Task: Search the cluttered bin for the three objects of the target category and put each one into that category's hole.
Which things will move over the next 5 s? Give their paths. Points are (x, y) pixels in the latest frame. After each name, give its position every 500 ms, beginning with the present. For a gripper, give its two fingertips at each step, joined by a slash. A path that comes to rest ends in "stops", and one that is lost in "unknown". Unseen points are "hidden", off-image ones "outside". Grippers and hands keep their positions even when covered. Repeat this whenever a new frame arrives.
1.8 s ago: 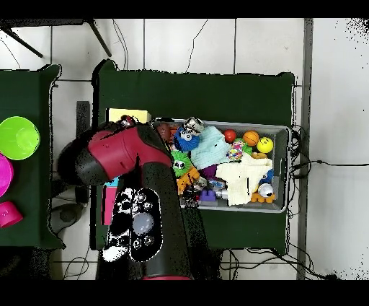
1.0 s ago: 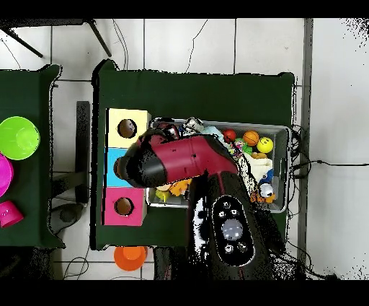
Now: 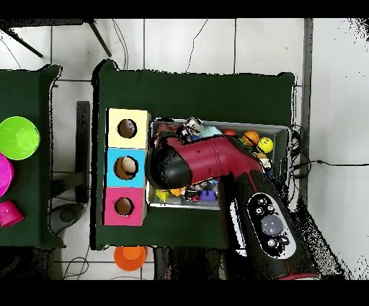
gripper: (172, 130)/(172, 130) (175, 132)/(175, 132) (191, 127)/(191, 127) (208, 128)/(208, 128) (204, 132)/(204, 132) (187, 133)/(198, 127) (184, 131)/(195, 125) (188, 129)/(199, 123) stops

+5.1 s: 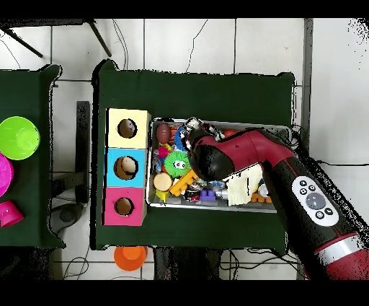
gripper: (190, 131)/(199, 124) (192, 130)/(202, 123) (195, 127)/(205, 121) (198, 123)/(208, 116) (189, 124)/(198, 117) (185, 124)/(195, 117) (188, 124)/(197, 116) (191, 124)/(201, 116) (195, 124)/(204, 117) (197, 130)/(207, 123) (196, 130)/(204, 124)

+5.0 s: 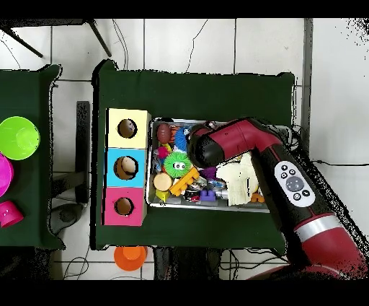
blue spiky ball: (186, 139) (187, 139) (188, 139) (193, 140) stops
light blue cloth: (210, 148) (210, 148) (210, 149) (212, 151) (214, 154) (214, 156) (213, 156) (213, 156) (213, 154) stops
gripper: (196, 130)/(204, 124) (198, 129)/(204, 125) (198, 129)/(204, 125) (211, 137)/(217, 133) (217, 150)/(224, 145) (213, 155)/(219, 150) (205, 158)/(213, 151) (205, 157)/(213, 150) (212, 152)/(221, 144) (223, 150)/(233, 143) (223, 155)/(231, 147)

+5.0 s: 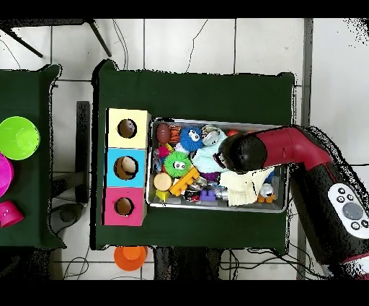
gripper: (223, 155)/(232, 147) (218, 157)/(225, 149) (218, 156)/(225, 148) (223, 155)/(230, 147) (228, 154)/(235, 146) (233, 155)/(240, 147) (233, 156)/(240, 148) (238, 157)/(245, 148) (241, 159)/(248, 150) (244, 162)/(251, 154) (244, 164)/(245, 163)

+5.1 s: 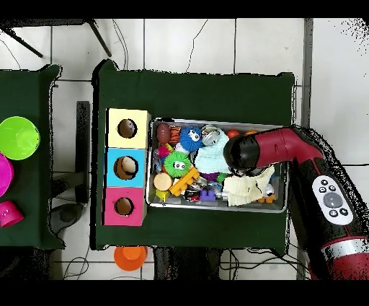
colorful candy bag: hidden hidden hidden hidden (203, 155) hidden hidden hidden (146, 132) (147, 130) (143, 125)
gripper: (244, 164)/(245, 164) (243, 166)/(243, 166) (243, 171)/(243, 171) (244, 173)/(244, 173) (216, 157)/(216, 157) (176, 141)/(176, 141) (138, 136)/(138, 136) (134, 132)/(134, 132) (147, 136)/(147, 136) (147, 131)/(147, 131) (146, 126)/(146, 126)

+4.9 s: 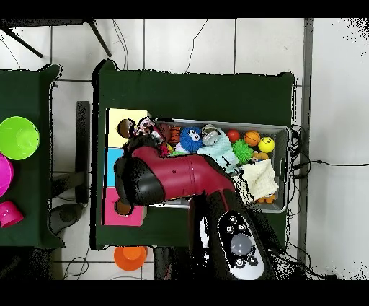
colorful candy bag: (143, 126) (145, 121) (148, 120) (145, 124) (135, 133) (126, 134) (124, 130) (123, 130) (121, 130) stops
gripper: (145, 127)/(145, 127) (147, 122)/(147, 122) (151, 118)/(151, 118) (147, 123)/(147, 123) (137, 133)/(137, 133) (128, 132)/(128, 132) (126, 128)/(126, 128) (125, 129)/(125, 129) (123, 130)/(123, 130) (121, 130)/(121, 130) (120, 131)/(121, 130)

